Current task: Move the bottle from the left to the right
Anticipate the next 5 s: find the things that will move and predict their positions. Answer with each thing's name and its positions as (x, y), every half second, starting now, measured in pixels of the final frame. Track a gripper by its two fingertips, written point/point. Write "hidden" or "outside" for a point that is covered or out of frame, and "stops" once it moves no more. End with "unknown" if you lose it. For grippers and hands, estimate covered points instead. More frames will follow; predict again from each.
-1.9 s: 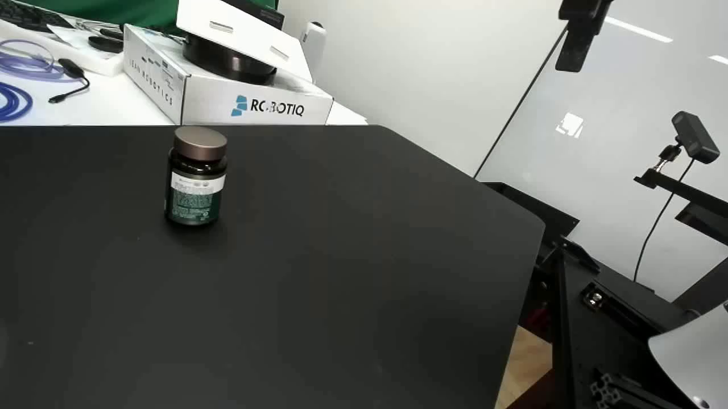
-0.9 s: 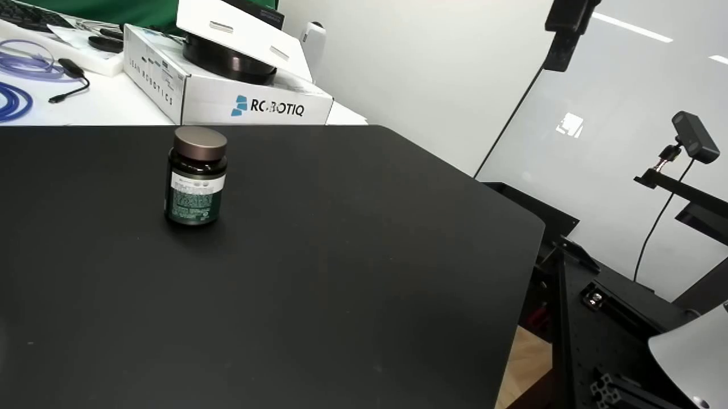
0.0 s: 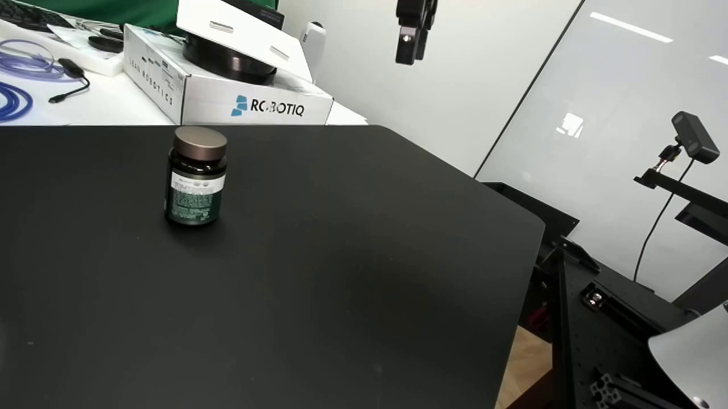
gripper: (413, 59)/(404, 64) (356, 85)/(346, 100) (344, 93)/(333, 109) (336, 90)/(324, 108) (274, 81)/(253, 101) (218, 95)/(191, 121) (196, 114)/(169, 144) (195, 118)/(167, 148) (200, 127)/(172, 156) (203, 145)/(185, 167) (208, 146)/(192, 164)

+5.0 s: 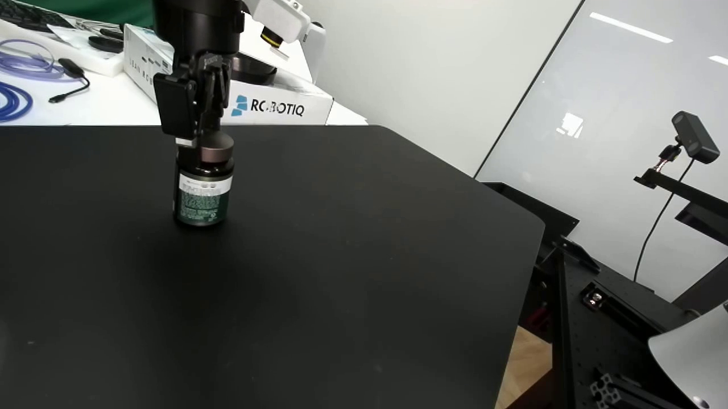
dark green bottle with bronze cap: (205, 178) (241, 182) (278, 185) (316, 185) (358, 174) (385, 161) (406, 155) (410, 156) (409, 153) (406, 148) (408, 142)
gripper: (208, 146)/(192, 164) (219, 146)/(204, 166) (266, 159)/(257, 179) (321, 155)/(317, 173) (362, 146)/(360, 162) (392, 134)/(388, 146) (416, 133)/(405, 138) (422, 136)/(409, 139) (422, 136)/(409, 139) (421, 131)/(405, 131) (425, 130)/(407, 124)

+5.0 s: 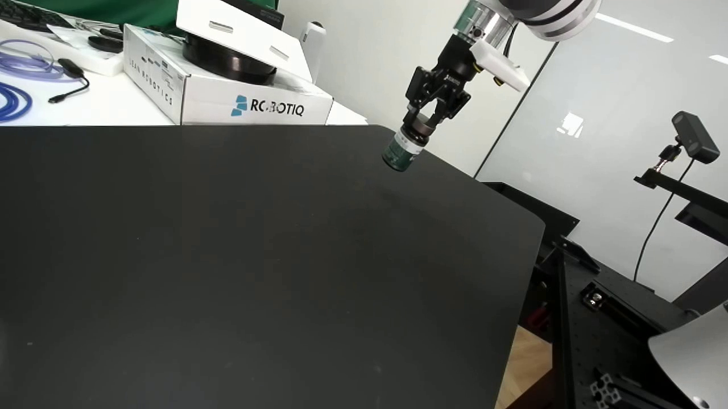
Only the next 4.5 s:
dark green bottle with bronze cap: (408, 142) (406, 145) (404, 140) (401, 144) (400, 146) (405, 153) (413, 165) (420, 176) stops
gripper: (425, 130)/(407, 124) (423, 134)/(405, 127) (422, 130)/(403, 121) (421, 136)/(401, 124) (420, 140)/(400, 127) (423, 147)/(402, 135) (438, 156)/(417, 146) (440, 166)/(419, 158) (438, 168)/(415, 160) (443, 159)/(410, 146)

